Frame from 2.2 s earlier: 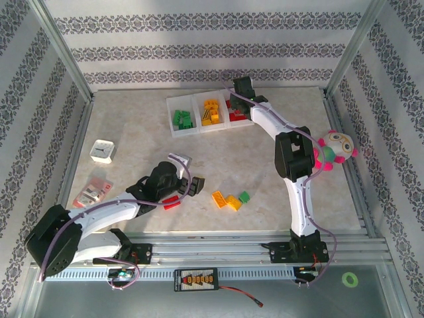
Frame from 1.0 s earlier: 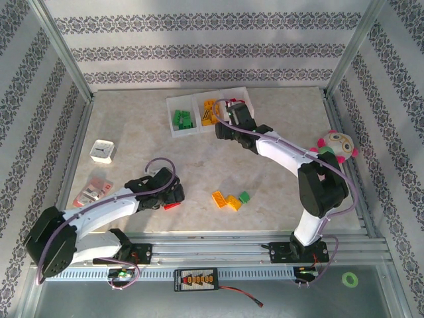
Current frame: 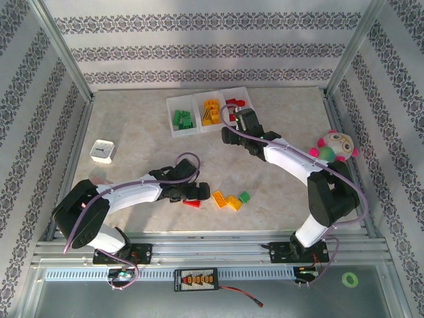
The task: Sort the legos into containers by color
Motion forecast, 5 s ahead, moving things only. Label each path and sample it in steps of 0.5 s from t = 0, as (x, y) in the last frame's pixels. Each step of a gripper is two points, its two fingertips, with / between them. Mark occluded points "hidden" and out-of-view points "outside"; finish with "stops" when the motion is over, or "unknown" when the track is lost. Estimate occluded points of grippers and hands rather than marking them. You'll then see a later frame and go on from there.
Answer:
red lego brick: (191, 201) (191, 201) (191, 201) (191, 200) (197, 184) (228, 129) (244, 95) (240, 101) (236, 107) stops
robot's left gripper: (187, 196)/(208, 194) (167, 183)/(190, 183) (141, 184)/(162, 174) (142, 183)/(163, 173) (146, 180)/(167, 172) (177, 176)/(198, 178) (185, 175)/(205, 180) (187, 174)/(207, 181) (203, 177)/(217, 193) (221, 183)/(230, 205) (216, 190)/(228, 208)
robot's right gripper: (228, 127)/(245, 127) (222, 140)/(239, 135) (190, 200)/(200, 187) (187, 202)/(192, 195) (192, 188)/(196, 184) (230, 130)/(235, 128) (242, 91)/(246, 92) (233, 94)/(244, 96) (235, 106)/(251, 108) (243, 131)/(261, 132) (245, 131)/(263, 132)

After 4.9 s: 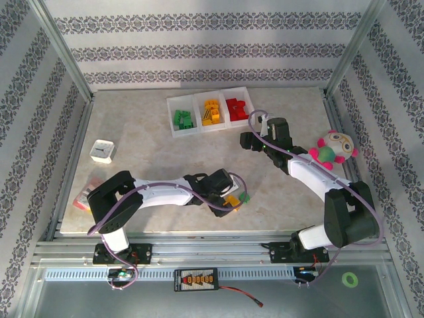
flat orange lego brick: (219, 199) (219, 199) hidden (219, 121) (216, 102) (214, 104) stops
robot's left gripper: (217, 188)/(230, 206) (217, 193)/(226, 205) (211, 169)/(222, 178) (215, 116)/(228, 121) (209, 97)/(222, 100) (203, 99)/(223, 106) (194, 109)/(215, 118) (193, 154)/(211, 173) (191, 168)/(206, 188) (190, 171)/(205, 190) (173, 175)/(193, 188)
robot's right gripper: (245, 131)/(263, 132) (246, 132)/(263, 133) (249, 133)/(266, 134) (250, 138)/(267, 139) (250, 142)/(267, 143) (243, 147)/(260, 147) (237, 172)/(255, 170) (237, 190)/(251, 187) (237, 192)/(248, 190) (236, 185)/(244, 183) (200, 133)/(207, 132)

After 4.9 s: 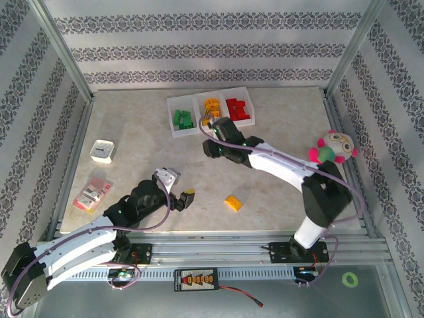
orange lego brick: (233, 203) (233, 203) (233, 203) (233, 203) (233, 203) (233, 203) (233, 200) (233, 193) hidden hidden hidden
robot's left gripper: (174, 175)/(194, 189) (171, 178)/(191, 189) (170, 179)/(190, 190) (177, 180)/(195, 194) (187, 183)/(202, 200) (189, 183)/(202, 202) (189, 183)/(202, 202) (188, 181)/(202, 200) (184, 178)/(200, 195) stops
robot's right gripper: (207, 142)/(214, 140) (185, 106)/(192, 106) (183, 97)/(193, 97) (189, 108)/(205, 106) (215, 150)/(236, 143) (220, 194)/(237, 185) (224, 199)/(235, 193) (226, 184)/(232, 181) (212, 117)/(217, 117) (213, 97)/(218, 98) (211, 90)/(218, 93)

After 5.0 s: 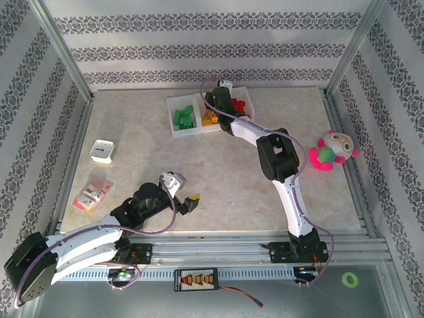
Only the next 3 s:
robot's left gripper: (183, 177)/(199, 194) (175, 171)/(194, 186) (150, 156)/(174, 162) (127, 150)/(151, 152) (123, 146)/(146, 145) stops
robot's right gripper: (211, 90)/(218, 93) (207, 92)/(223, 96) (229, 113)/(251, 113) (283, 132)/(308, 136) (281, 139)/(303, 143) stops

